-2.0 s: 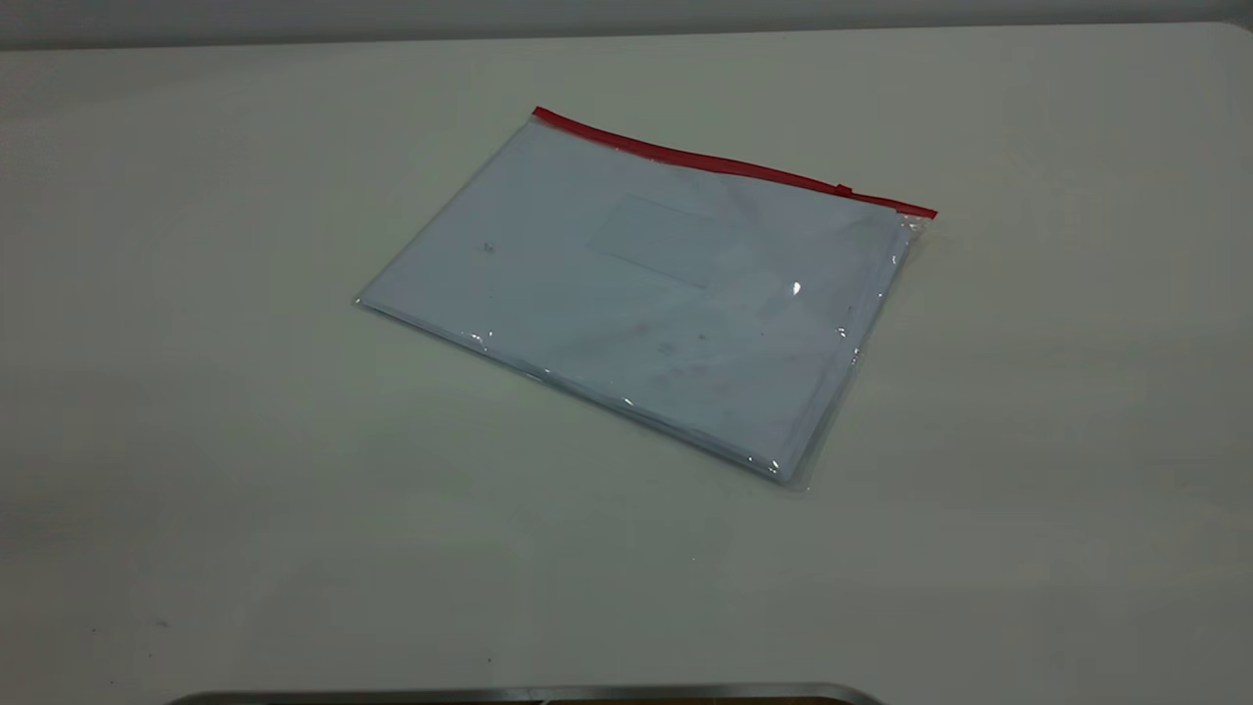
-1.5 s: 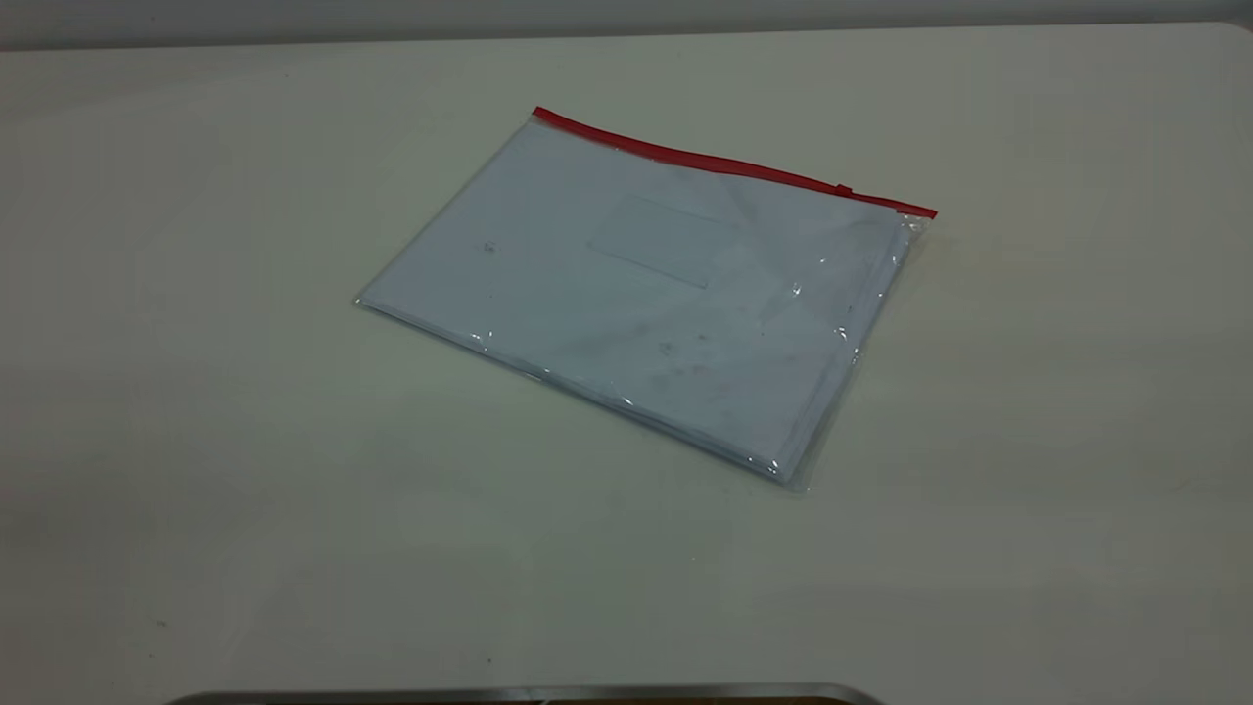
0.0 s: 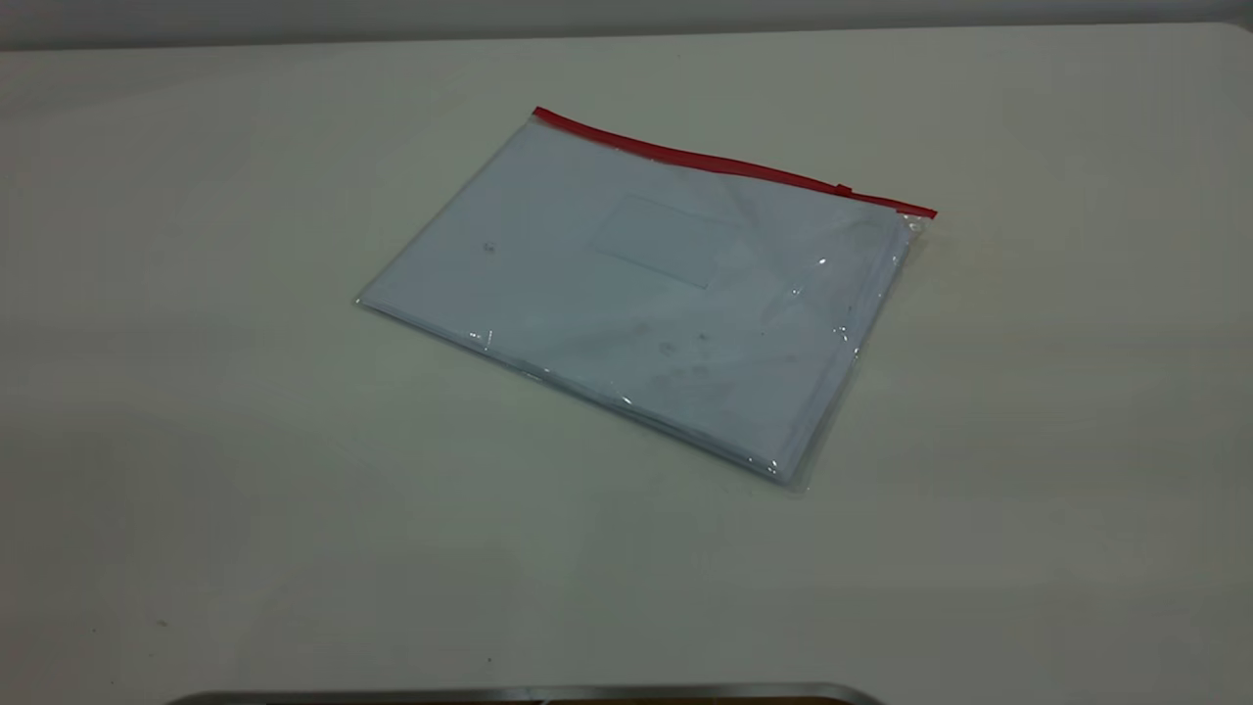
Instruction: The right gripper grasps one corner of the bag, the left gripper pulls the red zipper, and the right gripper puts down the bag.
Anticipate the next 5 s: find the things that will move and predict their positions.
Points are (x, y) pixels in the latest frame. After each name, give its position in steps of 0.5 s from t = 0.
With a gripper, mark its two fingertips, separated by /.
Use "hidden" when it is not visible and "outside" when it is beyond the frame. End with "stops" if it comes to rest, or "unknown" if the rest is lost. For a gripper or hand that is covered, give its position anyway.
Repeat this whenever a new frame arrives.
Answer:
clear document bag with red zipper: (656, 286) (656, 286) (656, 286) (656, 286) (656, 286) (656, 286) (656, 286) (653, 279) (647, 274) (616, 283) (551, 306)
robot's left gripper: outside outside outside outside (199, 11)/(278, 15) (205, 7)/(285, 7) outside outside outside outside (558, 16)/(587, 70)
robot's right gripper: outside outside outside (1152, 163)/(1248, 175) (926, 170)/(982, 190) (895, 223)/(945, 242) (870, 239)/(913, 253) (837, 208)/(864, 225) (817, 216)/(819, 216) (802, 127)/(802, 126) (688, 184)/(688, 182)

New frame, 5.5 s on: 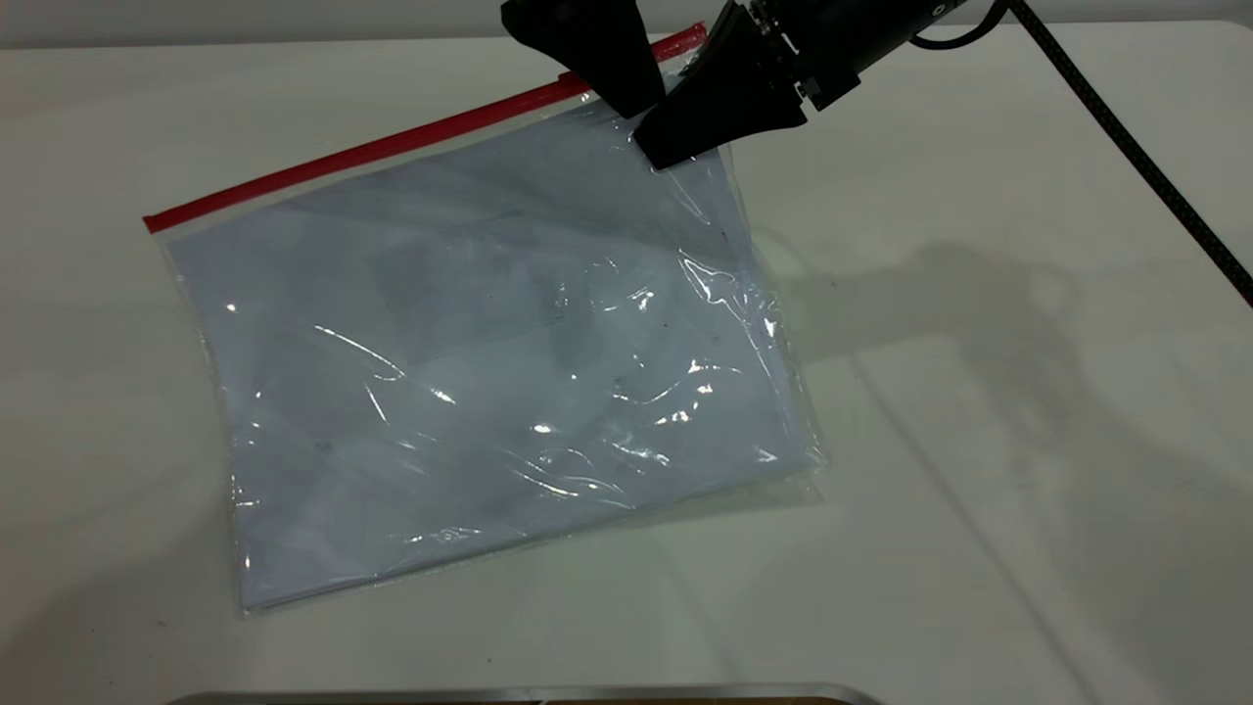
clear document bag with red zipper: (484, 331) (499, 321) (514, 312) (524, 308) (528, 306) (573, 284) (684, 237) (742, 217) (755, 210) (755, 249) (755, 301)
robot's left gripper: (635, 42)/(653, 99) (632, 69)/(643, 113) (633, 73)/(642, 107) (636, 70)/(642, 92) (639, 73)/(641, 79) (644, 58)/(646, 62) (602, 76)/(604, 81) (473, 105)/(476, 111) (445, 100)/(448, 106) (427, 74)/(455, 121) outside
robot's right gripper: (651, 144)/(651, 142) (650, 143)/(649, 141) (699, 115)/(699, 114) (703, 114)/(702, 112) (703, 113)/(703, 112) (743, 83)/(743, 82) (918, 20)/(918, 20) (950, 21)/(950, 21) (951, 19)/(953, 19) (946, 16)/(971, 22) outside

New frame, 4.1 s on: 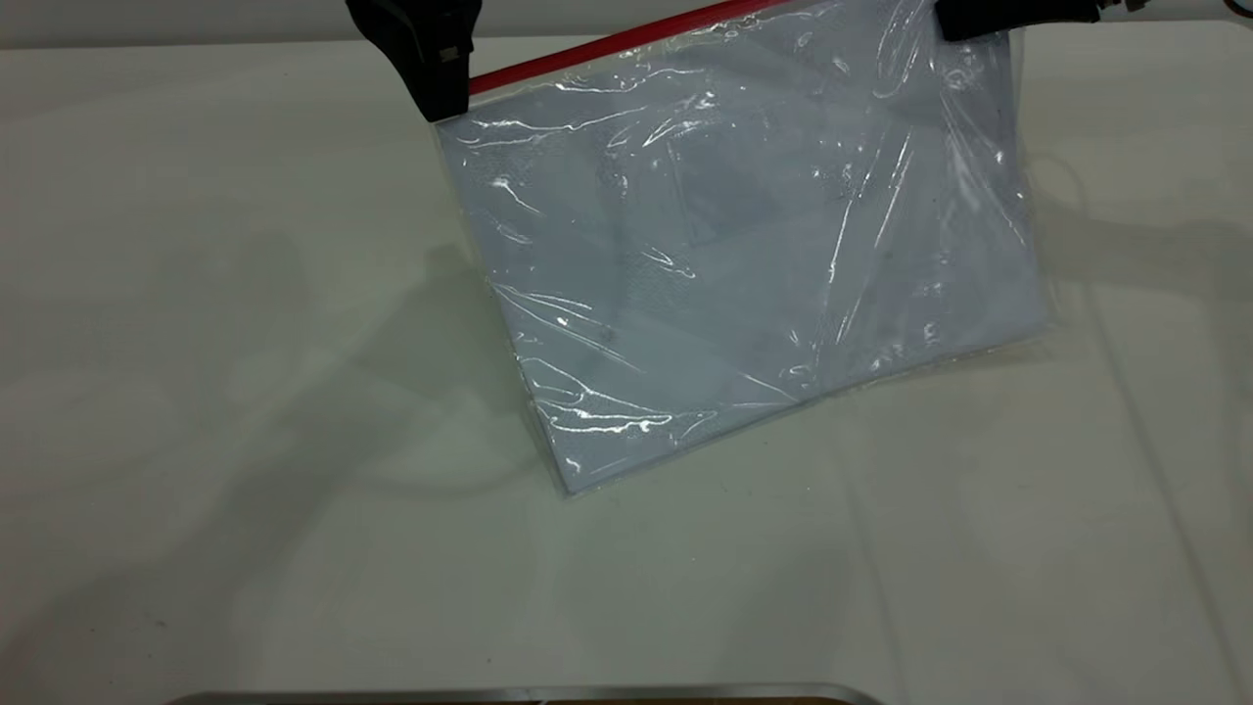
clear document bag with red zipper: (754, 210) (755, 261) (756, 313) stops
robot's left gripper: (444, 99)/(449, 108) (397, 40)/(438, 99) outside outside outside outside outside outside outside outside outside
robot's right gripper: (950, 20)/(956, 20) (958, 6)/(989, 11) outside outside outside outside outside outside outside stops

